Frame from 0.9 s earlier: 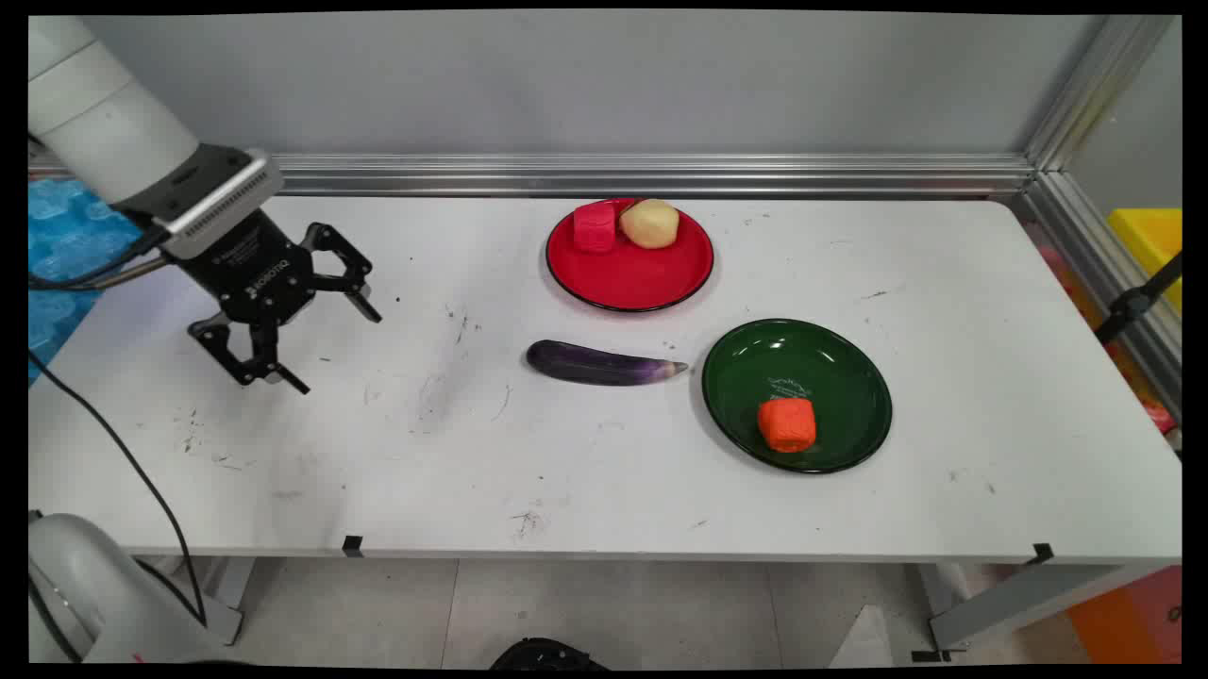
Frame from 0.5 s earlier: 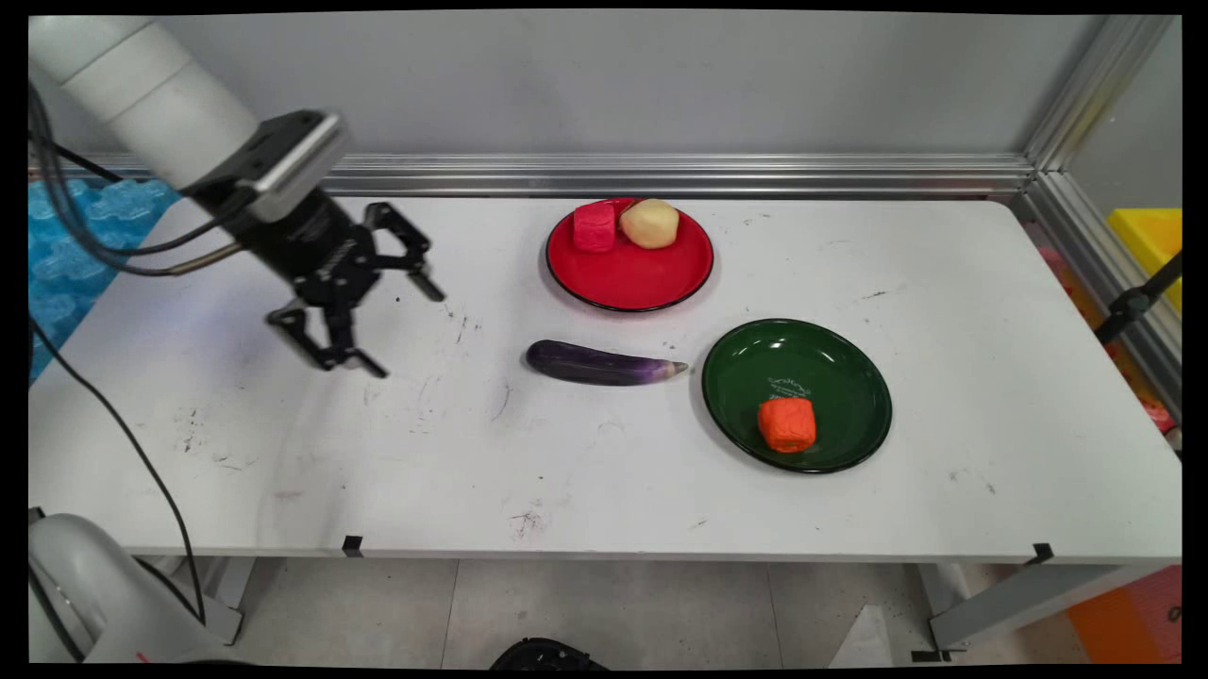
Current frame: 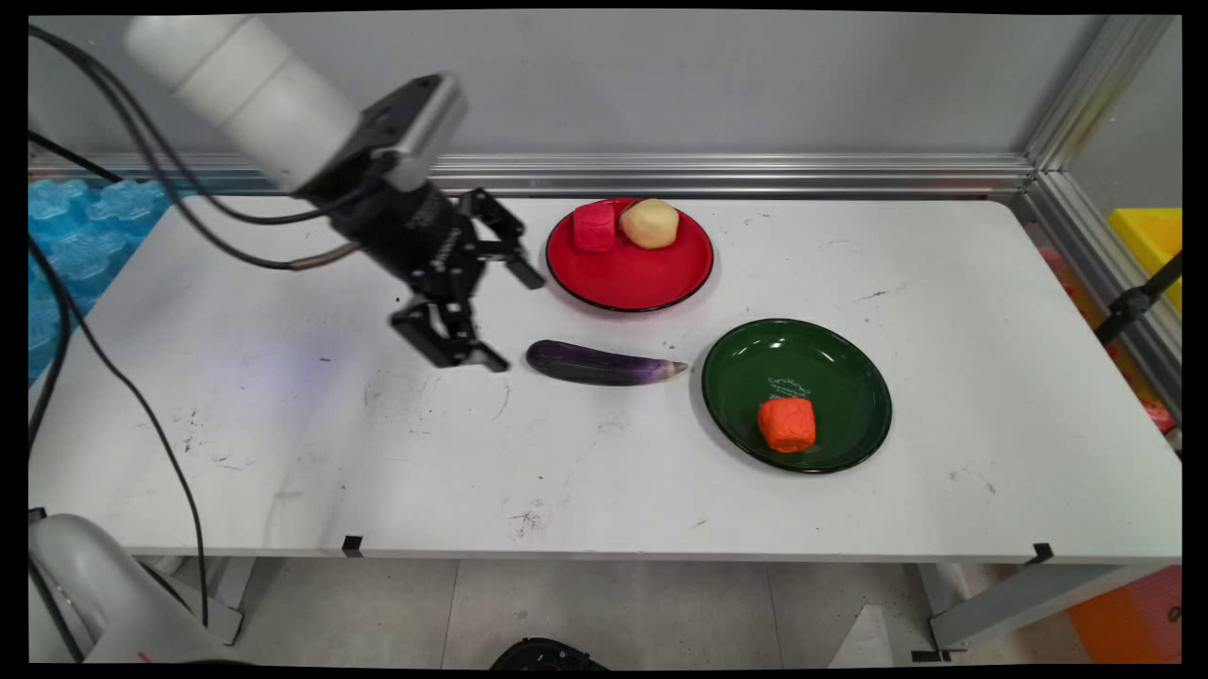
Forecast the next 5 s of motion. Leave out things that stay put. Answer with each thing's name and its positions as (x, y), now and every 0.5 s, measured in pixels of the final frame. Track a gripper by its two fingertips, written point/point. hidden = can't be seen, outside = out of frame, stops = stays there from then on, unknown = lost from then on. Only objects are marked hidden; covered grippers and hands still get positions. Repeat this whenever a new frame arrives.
orange carrot chunk: (787, 424) (787, 424) (787, 424) (787, 424) (787, 424) (788, 423) (790, 415) (788, 403) (762, 370) (733, 341) (666, 357)
gripper: (504, 368)/(540, 285) (638, 378)/(648, 294) (718, 400)/(717, 319) (782, 425)/(774, 347) (797, 452)/(788, 376) (801, 463)/(791, 391) (803, 449)/(793, 393) (799, 431)/(790, 388) (772, 398)/(767, 357) (743, 369)/(741, 329) (675, 388)/(679, 342)

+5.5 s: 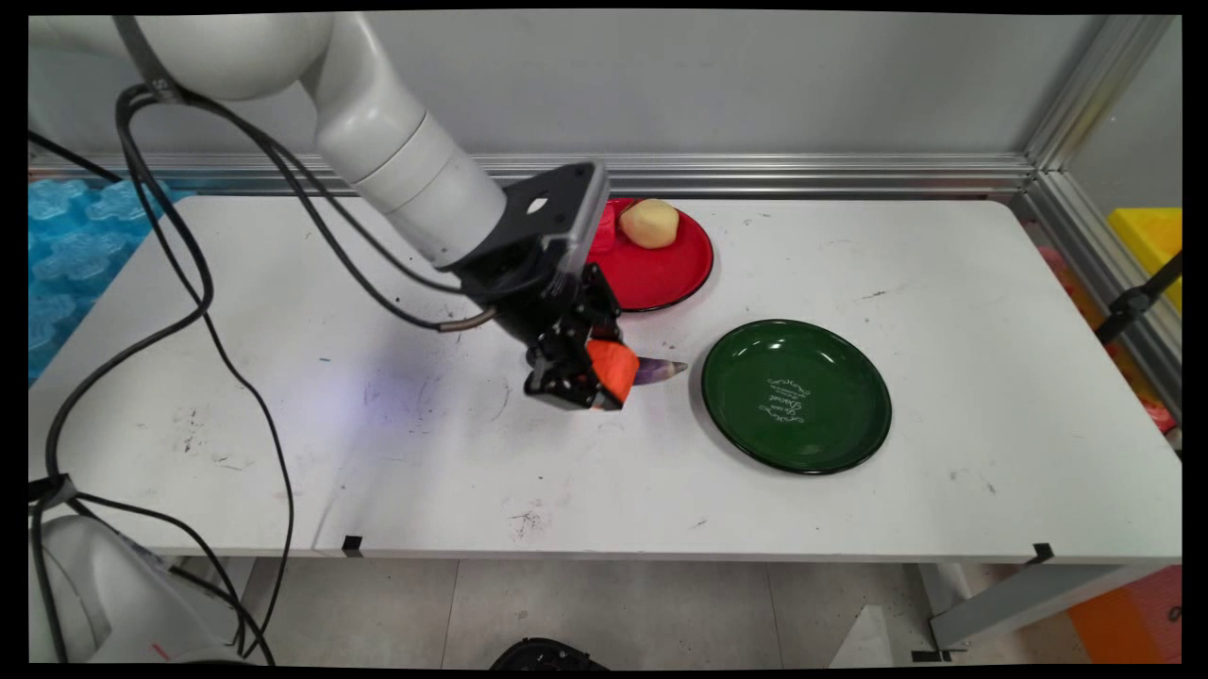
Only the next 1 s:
orange carrot chunk: (604, 372) (605, 401) (617, 424)
gripper: (611, 405)/(621, 355) (608, 435)/(622, 385) (617, 456)/(634, 409)

